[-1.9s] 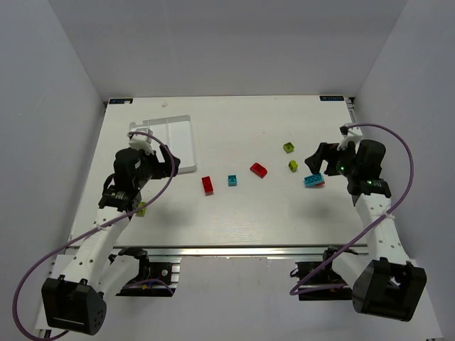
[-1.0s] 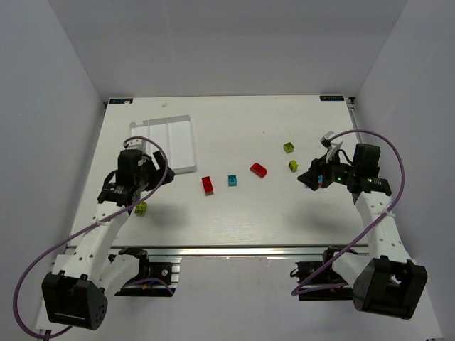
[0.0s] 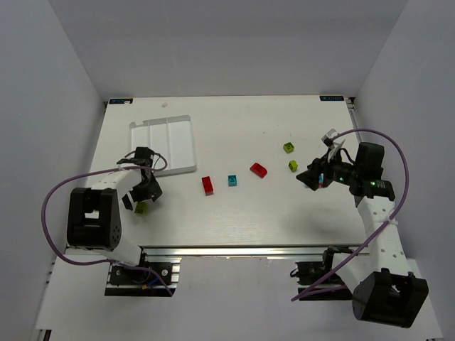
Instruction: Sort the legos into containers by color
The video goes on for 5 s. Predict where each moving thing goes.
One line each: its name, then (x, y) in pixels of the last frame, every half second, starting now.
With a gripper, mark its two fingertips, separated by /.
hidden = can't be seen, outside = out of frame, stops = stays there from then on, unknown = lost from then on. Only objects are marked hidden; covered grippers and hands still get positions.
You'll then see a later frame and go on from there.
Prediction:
lime green lego brick: (141, 209) (150, 206) (158, 201) (153, 182) (147, 163) (139, 157) hidden hidden hidden hidden (134, 160)
small lime green lego brick: (293, 166) (293, 166) (293, 166) (293, 166) (293, 166) (293, 166) (293, 166) (293, 166) hidden (183, 151) (154, 153)
robot's left gripper: (131, 208)/(152, 200) (143, 206)/(159, 200) (157, 208)/(164, 205) (146, 173)/(154, 169) (139, 159)/(146, 156) (136, 154)/(149, 146) (162, 158)/(177, 153) (158, 155)/(174, 153) (151, 151)/(169, 149) (142, 150)/(163, 150) (136, 147)/(158, 148)
robot's right gripper: (297, 175)/(307, 167) (297, 175)/(307, 166) (297, 175)/(308, 166) (298, 173)/(305, 168) (297, 175)/(305, 168) (294, 176)/(300, 171) (288, 158)/(305, 152) (292, 167)/(299, 164) (264, 147)/(268, 144) (183, 155)/(185, 151) (151, 157)/(152, 153)

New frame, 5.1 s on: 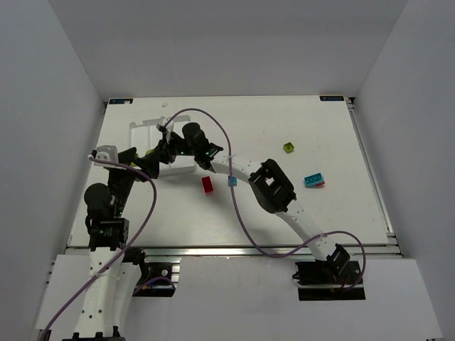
small lime green lego brick: (150, 153) (137, 157) (138, 157) hidden hidden (136, 169) stops
robot's left gripper: (135, 147)/(158, 148) (134, 146)/(156, 148) (134, 147)/(156, 148) (145, 147)/(147, 148) (171, 146)/(181, 147) (248, 140)/(250, 140) (265, 153)/(285, 151) (276, 151)/(295, 152) (279, 147)/(297, 149) (282, 146)/(295, 149) (284, 147)/(292, 149)
robot's right gripper: (149, 157)/(151, 153) (130, 163)/(133, 158) (133, 159)/(138, 151) (145, 151)/(145, 151) (225, 116)/(238, 107) (305, 149)/(305, 149) (326, 142)/(334, 145) stops

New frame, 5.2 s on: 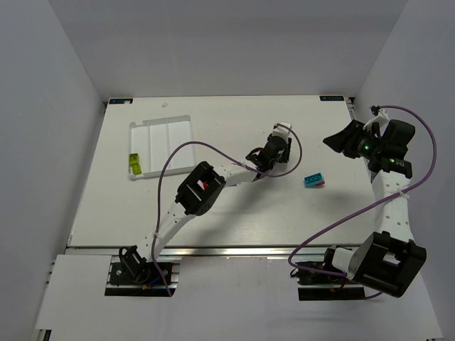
robot's left gripper: (281, 148)/(289, 150) (270, 154)/(278, 156) (249, 140)/(258, 142) (180, 140)/(189, 138) (141, 153)/(148, 149) (135, 152)/(146, 147) (177, 159)/(188, 154) (200, 189)/(215, 184) (204, 187)/(220, 183) (203, 188)/(214, 186) (198, 186)/(215, 185)
robot's right gripper: (325, 139)/(332, 142) (324, 140)/(331, 143) (323, 141)/(330, 144) (322, 141)/(329, 144) (321, 143)/(327, 145) (316, 145)/(324, 146) (280, 164)/(289, 159) (273, 168)/(289, 161) (273, 165)/(289, 157) stops

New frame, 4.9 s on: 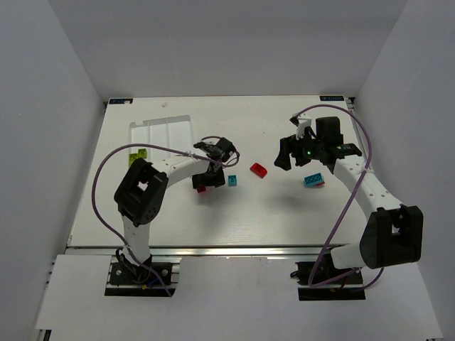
long red lego brick: (201, 184) (201, 178) hidden hidden (158, 152) (156, 150) (165, 145) (167, 143) (172, 141) (180, 144) (181, 145)
robot's left gripper: (199, 188)/(215, 186) (200, 181)/(209, 180) (200, 179)/(206, 179) (168, 158)/(174, 157) (154, 155)/(169, 151) (153, 152)/(164, 149) (165, 147)/(172, 143) (165, 148)/(169, 143) (171, 145)/(174, 142) (178, 148)/(180, 145) (180, 148)/(182, 146)
robot's right gripper: (275, 163)/(291, 155) (274, 163)/(290, 156) (275, 163)/(291, 155) (275, 163)/(290, 156) (272, 165)/(285, 157) (262, 176)/(269, 166) (202, 163)/(202, 163) (181, 150)/(186, 148) (186, 136)/(190, 140) (185, 134)/(187, 139) (180, 140)/(181, 142)

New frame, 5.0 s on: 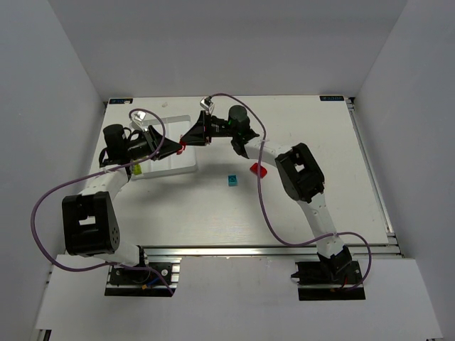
long red lego brick: (181, 145) (182, 145) (187, 140) (187, 140) (182, 146) (175, 145) (152, 138) (154, 152) (159, 155) stops
red lego brick: (258, 170) (258, 170) (258, 170) (258, 170) (258, 170) (258, 170) (258, 170) (258, 170) (258, 170) (257, 170) (235, 164)
robot's left gripper: (180, 148)/(182, 146) (180, 150)/(183, 145) (172, 150)/(179, 144) (177, 150)/(183, 145) (182, 151)/(184, 149) (176, 148)/(179, 146) (149, 144)/(156, 141) (152, 155)/(160, 150) (156, 144)/(156, 144) (151, 154)/(167, 151) (142, 151)/(159, 148)
robot's right gripper: (180, 140)/(181, 142) (181, 141)/(182, 143) (190, 134)/(190, 136) (188, 136)/(188, 138) (182, 142)/(182, 143) (193, 139)/(194, 144) (238, 118)/(241, 117) (258, 153)/(269, 146) (262, 164)/(274, 155) (257, 181)/(267, 170) (252, 170)/(256, 164)

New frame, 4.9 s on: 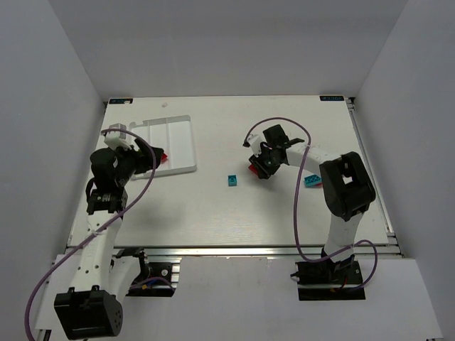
red lego brick: (256, 170) (182, 149) (157, 145) (153, 150) (160, 153) (162, 153) (162, 153) (162, 153) (162, 153) hidden (162, 153)
small teal lego brick: (232, 180) (232, 180) (232, 180) (232, 180) (232, 180) (232, 180) (232, 180) (232, 180) (231, 180) (212, 156) (186, 143)
robot's left gripper: (145, 152)/(162, 149) (129, 150)/(149, 147) (120, 151)/(141, 147) (120, 151)/(141, 147) (120, 152)/(142, 148) (161, 149)/(161, 149) (210, 165)/(221, 165) (222, 175)/(238, 175) (228, 178)/(235, 179) (215, 164)/(223, 164) (178, 143)/(190, 142)
robot's right gripper: (259, 177)/(264, 172) (188, 140)/(191, 133) (163, 157)/(166, 150) (157, 159)/(161, 153) (156, 162)/(162, 151) (193, 132)/(193, 132) (275, 151)/(288, 151) (309, 142)/(320, 143) (313, 143)/(323, 145) (316, 149)/(316, 149) (308, 156)/(322, 154)

